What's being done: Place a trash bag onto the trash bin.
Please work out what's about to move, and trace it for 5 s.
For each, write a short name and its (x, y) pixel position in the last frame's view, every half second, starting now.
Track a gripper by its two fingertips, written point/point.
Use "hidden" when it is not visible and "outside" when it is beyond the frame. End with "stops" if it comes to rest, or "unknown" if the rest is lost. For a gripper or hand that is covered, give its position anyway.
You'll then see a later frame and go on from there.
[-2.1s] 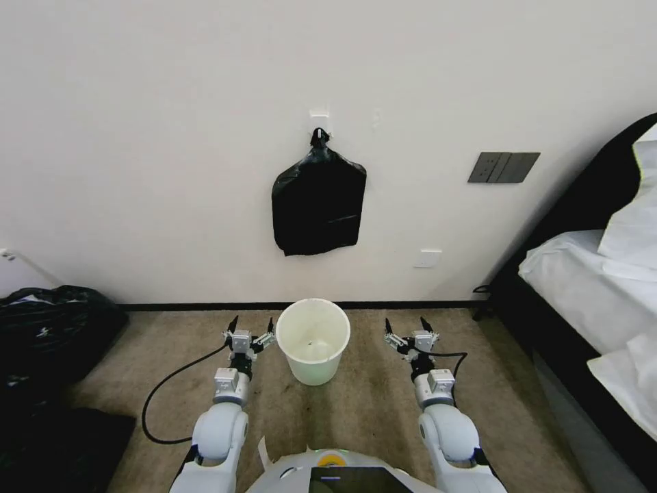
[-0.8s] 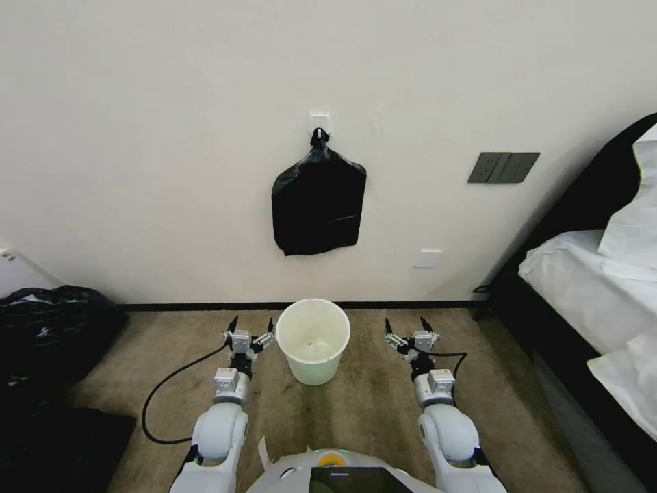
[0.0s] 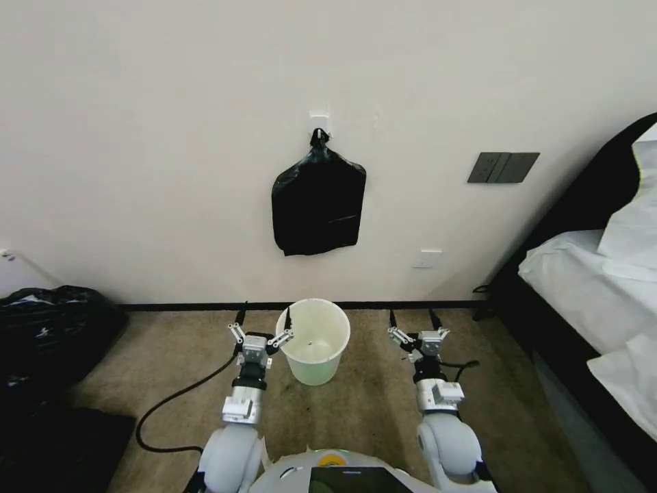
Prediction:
robot's left gripper: (247, 303)/(288, 308) (234, 301)/(275, 304) (225, 302)/(268, 304) (223, 302)/(266, 304) (223, 302)/(266, 303) (223, 303)/(265, 305) (217, 307)/(261, 309) (214, 309)/(258, 310) (208, 308)/(252, 309) stops
robot's right gripper: (430, 310)/(393, 310) (442, 303)/(399, 301) (433, 303)/(392, 302) (433, 303)/(392, 302) (432, 302)/(391, 301) (400, 278)/(368, 276) (360, 231)/(343, 219) (338, 189)/(326, 167) (322, 165)/(310, 138) (326, 165)/(315, 138) (325, 156)/(313, 128)

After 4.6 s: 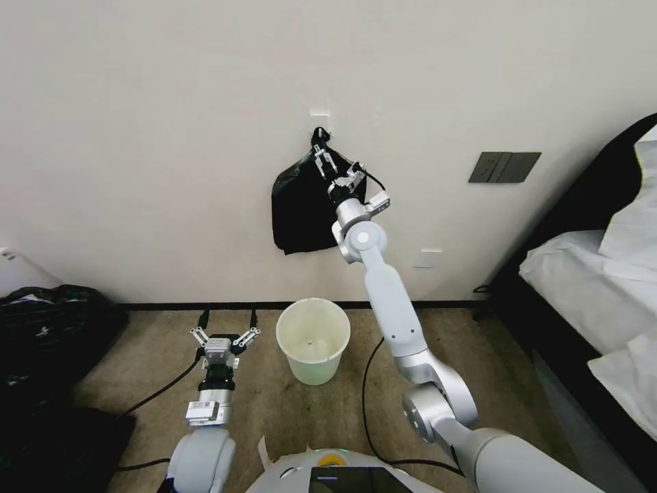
robot's right gripper: (326, 162)/(314, 135) (324, 155)/(312, 128) (320, 149)/(313, 135) (318, 145)/(317, 143) (309, 175)/(308, 174) (309, 203)/(307, 202) (327, 166)/(319, 151) (326, 164)/(315, 137) (321, 157)/(308, 128) (320, 151)/(311, 130) (324, 156)/(314, 130)

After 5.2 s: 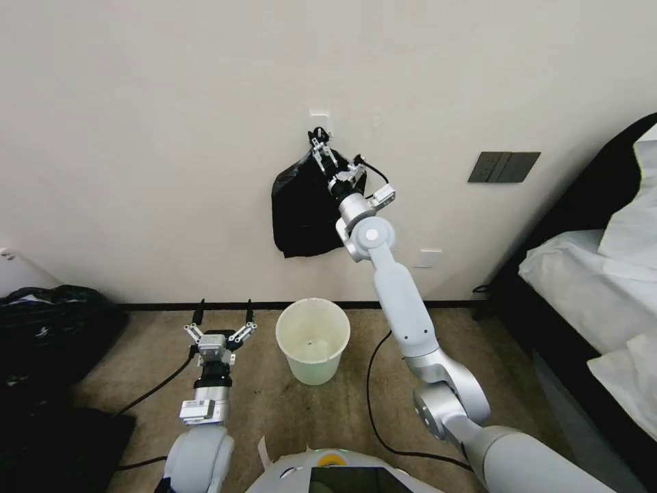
black trash bag: (318, 201) (318, 201) (318, 201) (318, 201) (317, 200) (315, 199) (313, 200) (314, 208) (317, 214) (315, 218) (315, 219)
robot's right gripper: (322, 158)/(310, 130) (320, 152)/(309, 127) (319, 145)/(315, 135) (319, 143)/(318, 142) (313, 160)/(313, 160) (305, 203)/(305, 202) (302, 245)/(302, 245) (305, 267)/(304, 267) (303, 281)/(303, 281) (304, 293)/(304, 293) (302, 303)/(302, 303)

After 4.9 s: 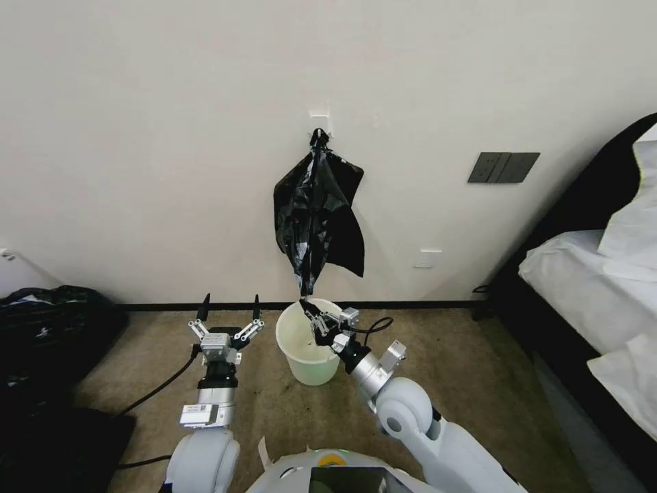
robot's left gripper: (209, 295)/(257, 296) (220, 287)/(267, 291) (260, 235)/(302, 256) (284, 208)/(319, 237) (291, 212)/(319, 237) (295, 212)/(307, 222) (289, 213)/(289, 213) (287, 207)/(287, 207) (279, 211)/(279, 211) stops
robot's right gripper: (302, 301)/(302, 301) (309, 280)/(309, 280) (317, 266)/(317, 266) (316, 266)/(316, 266) (319, 264)/(319, 264) (319, 263)/(319, 263) (320, 262)/(320, 262) (355, 258)/(339, 260) (343, 243)/(312, 249) (312, 229)/(281, 230) (318, 220)/(289, 218)

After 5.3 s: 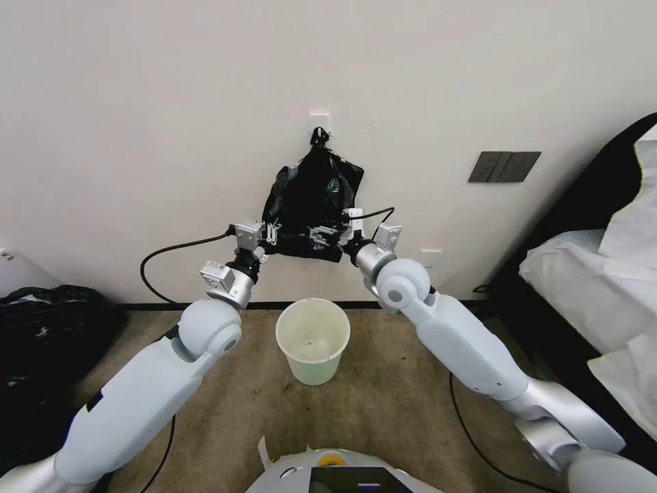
black trash bag: (309, 213) (309, 210) (309, 210) (314, 213) (318, 216) (317, 227) (307, 249) (311, 273) (315, 296) (312, 315) (311, 325)
robot's left gripper: (278, 206)/(278, 206) (280, 205)/(280, 205) (285, 201)/(286, 201) (283, 203)/(283, 203) (276, 215)/(276, 215) (271, 230)/(271, 230) (265, 230)/(265, 230) (278, 249)/(278, 249) (287, 275)/(288, 275) (288, 309)/(288, 309) (275, 323)/(275, 323)
robot's right gripper: (337, 217)/(306, 220) (349, 217)/(319, 224) (344, 225)/(332, 228) (341, 219)/(339, 220) (353, 206)/(353, 206) (356, 233)/(355, 233) (347, 246)/(347, 246) (346, 263)/(346, 263) (348, 282)/(348, 282) (347, 308)/(346, 308) (346, 328)/(346, 328)

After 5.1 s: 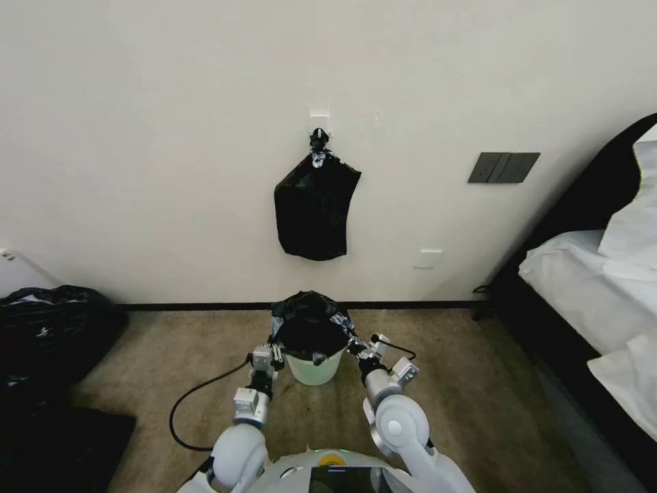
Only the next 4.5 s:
black trash bag: (311, 327) (310, 330) (306, 340) (308, 346) (308, 346) (306, 348) stops
robot's left gripper: (278, 330)/(278, 330) (270, 344)/(270, 344) (267, 354)/(267, 354) (272, 350)/(272, 350) (269, 351)/(270, 351) (251, 354)/(270, 356) (234, 360)/(268, 364) (245, 351)/(276, 355) (255, 344)/(279, 361) (261, 341)/(281, 369)
robot's right gripper: (350, 329)/(350, 329) (353, 342)/(353, 342) (351, 353)/(351, 353) (350, 350)/(350, 350) (347, 352)/(347, 352) (357, 360)/(345, 355) (372, 369)/(344, 364) (370, 366)/(340, 365) stops

